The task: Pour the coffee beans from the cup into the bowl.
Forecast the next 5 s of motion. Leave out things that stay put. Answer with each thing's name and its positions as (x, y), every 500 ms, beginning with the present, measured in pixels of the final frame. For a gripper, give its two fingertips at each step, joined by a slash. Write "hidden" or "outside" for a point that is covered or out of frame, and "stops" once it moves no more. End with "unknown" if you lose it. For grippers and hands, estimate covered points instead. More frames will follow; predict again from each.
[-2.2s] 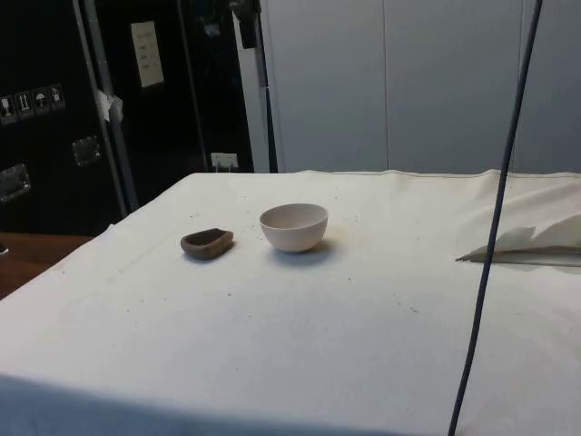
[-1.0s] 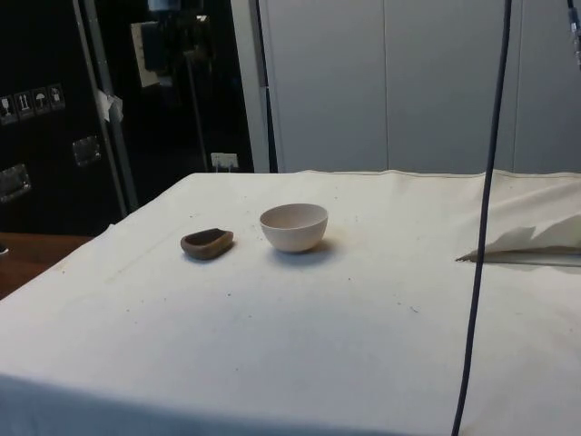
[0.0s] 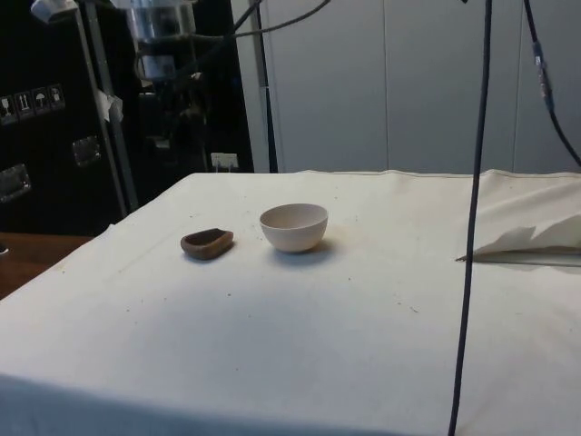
small brown wooden cup: (207, 244) (207, 244) (207, 244) (207, 244) (207, 244) (207, 244) (207, 244) (204, 240) (200, 233) (195, 226) (198, 204)
robot gripper: (169, 166)/(202, 145) (169, 193)/(201, 173) (175, 223)/(204, 200) (173, 237)/(204, 212) (171, 250)/(204, 223) (169, 260)/(203, 233) (168, 265)/(203, 238) (170, 261)/(199, 238) (174, 251)/(192, 236) (178, 241)/(186, 233) (180, 218)/(187, 212)

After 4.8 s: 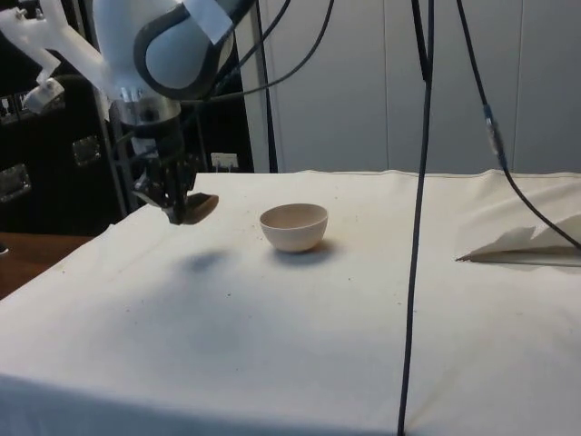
small brown wooden cup: (193, 209) (207, 194) (221, 181) (242, 181) (258, 183) (269, 185) (274, 186) (270, 184) (270, 191) (274, 196) (279, 193)
robot gripper: (176, 223)/(182, 217) (189, 208)/(195, 202) (203, 194)/(209, 188) (226, 195)/(232, 188) (244, 196)/(249, 190) (257, 198)/(261, 192) (263, 198)/(267, 191) (261, 192)/(264, 187) (263, 197)/(266, 192) (267, 200)/(270, 196) (274, 194)/(276, 190)

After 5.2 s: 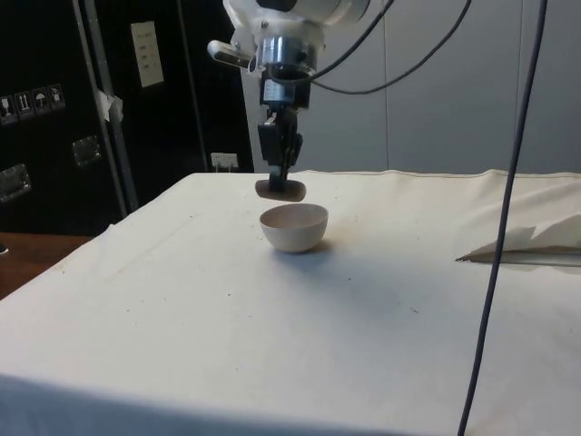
small brown wooden cup: (281, 191) (281, 187) (282, 184) (283, 182) (284, 179) (284, 172) (285, 163) (287, 153) (289, 142) (288, 130) (288, 122)
robot gripper: (276, 192)/(278, 188) (277, 186)/(279, 183) (279, 181)/(281, 179) (281, 176)/(283, 175) (284, 171)/(285, 172) (285, 162)/(287, 164) (287, 150)/(288, 153) (290, 135)/(291, 140) (294, 120)/(295, 126) (293, 107)/(293, 114) (294, 97)/(293, 105)

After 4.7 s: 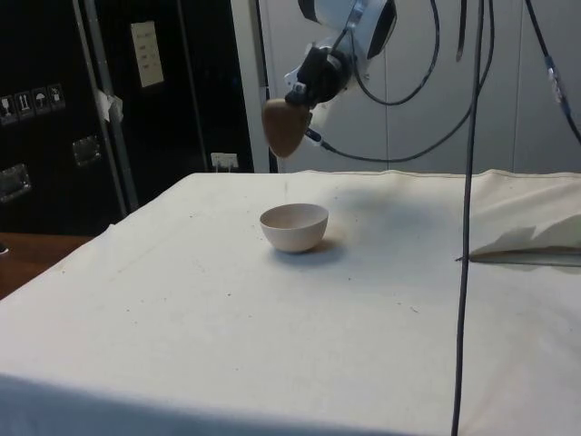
small brown wooden cup: (286, 126) (289, 120) (284, 112) (286, 106) (282, 105) (281, 99) (282, 97) (282, 97) (274, 102) (261, 111) (247, 119)
robot gripper: (291, 102)/(291, 109) (295, 94)/(294, 102) (291, 84)/(290, 92) (293, 77)/(292, 86) (287, 74)/(287, 83) (285, 69)/(285, 78) (286, 65)/(286, 74) (286, 66)/(286, 75) (278, 71)/(278, 81) (265, 80)/(265, 89) (250, 88)/(250, 97)

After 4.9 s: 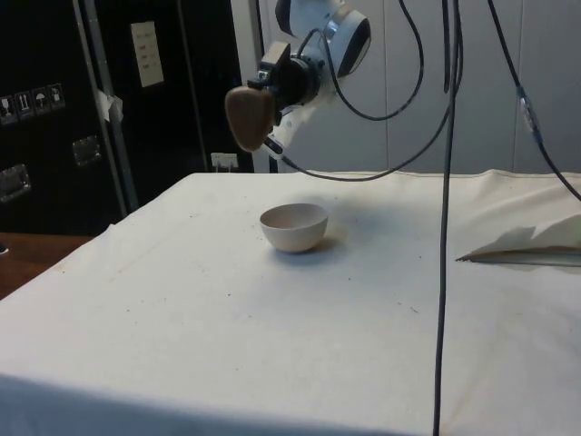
small brown wooden cup: (250, 117) (235, 126) (223, 134) (216, 142) (209, 150) (202, 159) (203, 165) (204, 171) (202, 178) (199, 186) (197, 194)
robot gripper: (253, 86)/(253, 95) (237, 96)/(238, 104) (226, 105)/(227, 113) (218, 115)/(219, 122) (211, 125)/(212, 131) (203, 135)/(204, 140) (204, 144)/(205, 148) (204, 153)/(206, 156) (203, 164)/(205, 166) (202, 175)/(203, 176) (201, 184)/(202, 184)

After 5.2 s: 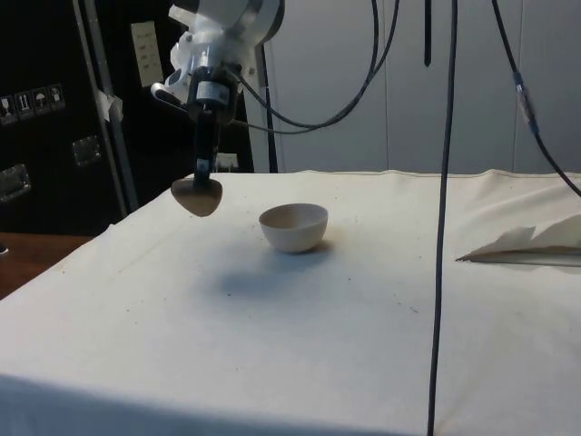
small brown wooden cup: (197, 196) (200, 201) (202, 204) (203, 205) (204, 205) (205, 206) (205, 208) (212, 221) (215, 222) (217, 231) (218, 236)
robot gripper: (201, 188)/(202, 187) (204, 195)/(204, 193) (208, 200)/(207, 197) (209, 203)/(208, 199) (210, 205)/(209, 200) (211, 207)/(210, 201) (212, 211)/(210, 205) (219, 225)/(216, 220) (223, 227)/(220, 222) (225, 235)/(222, 229) (230, 241)/(218, 227)

